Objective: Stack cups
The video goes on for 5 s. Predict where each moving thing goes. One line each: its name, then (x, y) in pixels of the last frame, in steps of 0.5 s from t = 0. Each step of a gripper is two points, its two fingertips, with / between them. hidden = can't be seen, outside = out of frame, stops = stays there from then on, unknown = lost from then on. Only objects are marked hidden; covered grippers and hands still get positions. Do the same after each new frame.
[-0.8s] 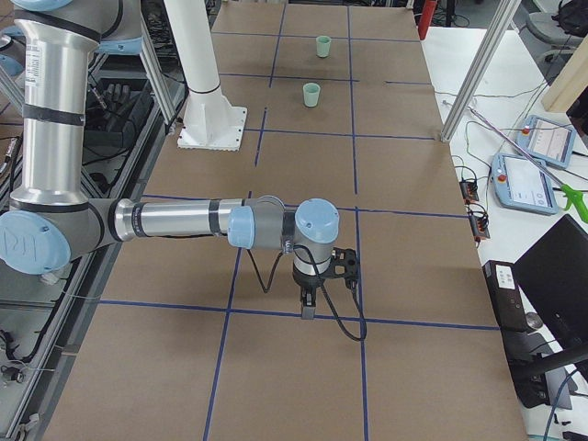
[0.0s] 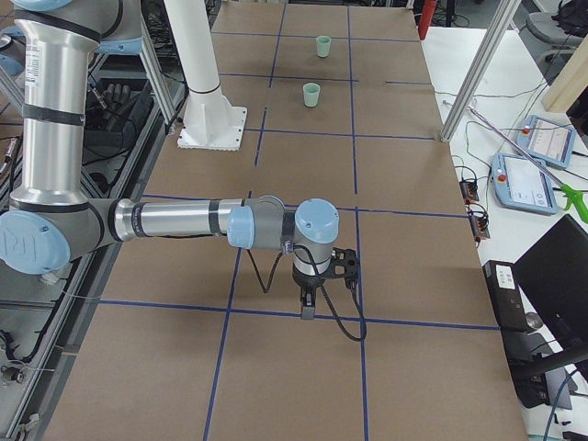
light green cup: (323, 46) (323, 46) (323, 46) (323, 46) (323, 46) (324, 48) (327, 52) (331, 57) (329, 63) (320, 72) (315, 77)
right gripper: outside outside (326, 33)/(325, 27) (324, 37)/(323, 30) (323, 39)/(323, 34) (324, 39)/(324, 37) (327, 44)/(326, 41) (329, 48)/(328, 45) (327, 54)/(326, 51) (318, 63)/(317, 60) (313, 67)/(312, 64)

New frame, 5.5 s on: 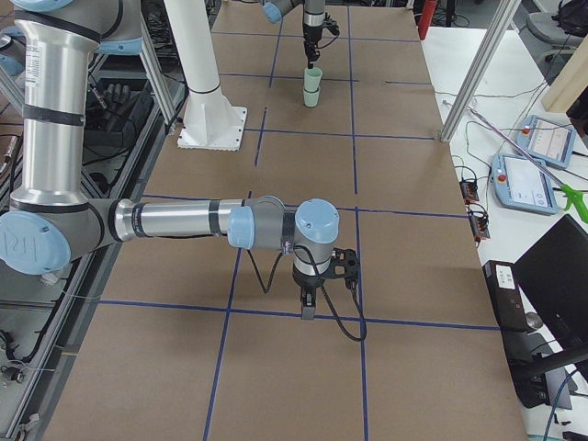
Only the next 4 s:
right gripper: (311, 70)/(310, 67) (314, 70)/(309, 63) (320, 54)/(314, 45) (326, 28)/(323, 20) outside outside outside outside outside

